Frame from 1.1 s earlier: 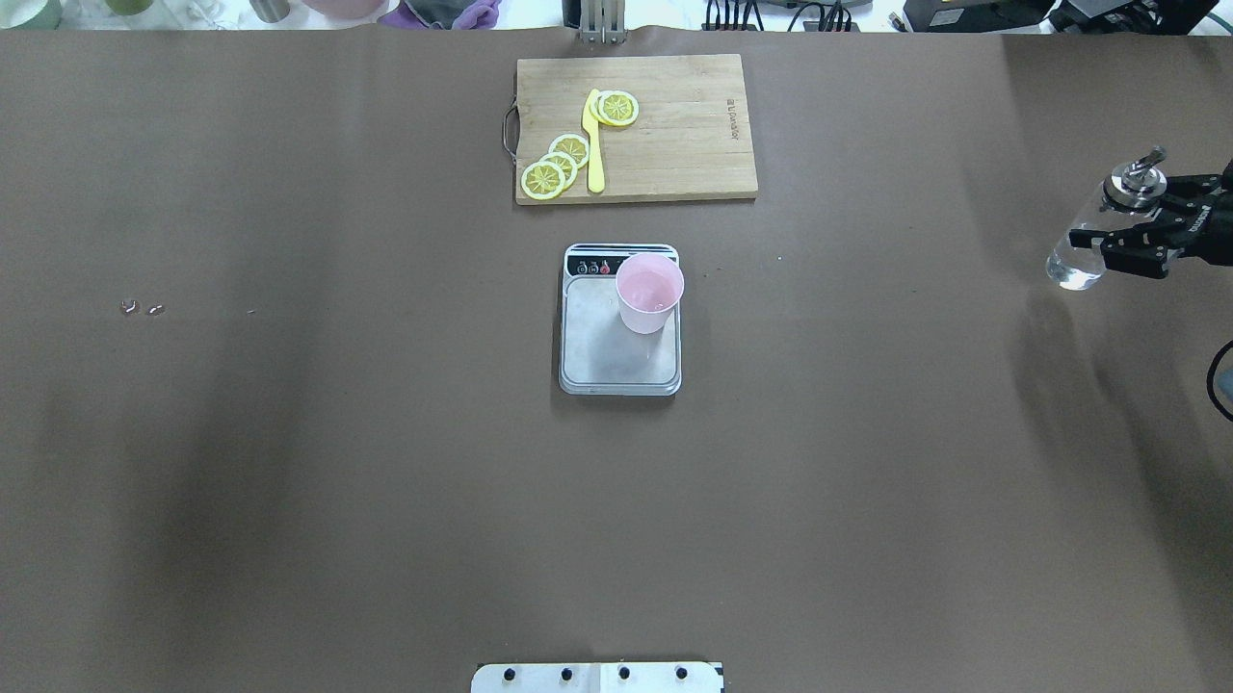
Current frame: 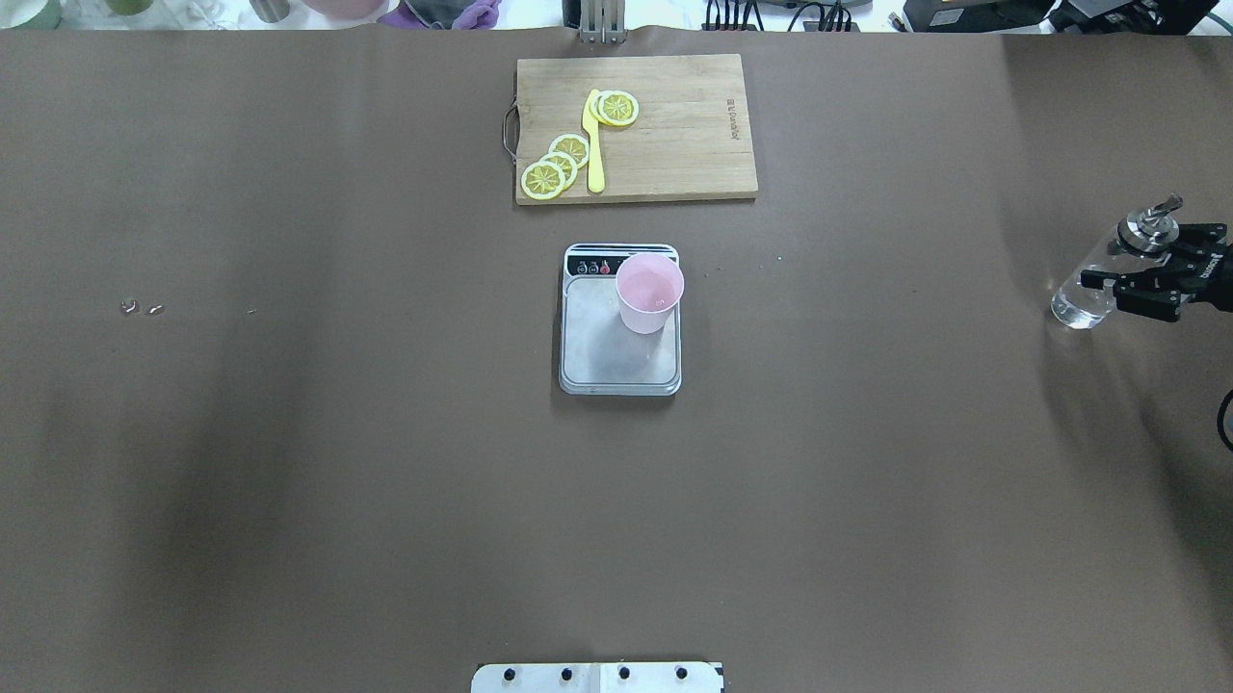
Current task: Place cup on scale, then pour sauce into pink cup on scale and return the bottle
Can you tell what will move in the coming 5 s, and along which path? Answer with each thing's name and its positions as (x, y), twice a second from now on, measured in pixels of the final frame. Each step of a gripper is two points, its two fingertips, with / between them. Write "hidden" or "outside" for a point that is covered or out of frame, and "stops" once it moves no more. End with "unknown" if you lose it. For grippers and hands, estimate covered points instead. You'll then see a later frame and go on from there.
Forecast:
robot's right gripper: (1083, 278)/(1105, 248) (1069, 280)/(1094, 250) (1066, 281)/(1092, 251) (1069, 285)/(1094, 255) (1075, 293)/(1104, 258) (1085, 304)/(1120, 261) (1113, 327)/(1147, 283) (1175, 343)/(1207, 298) outside outside outside

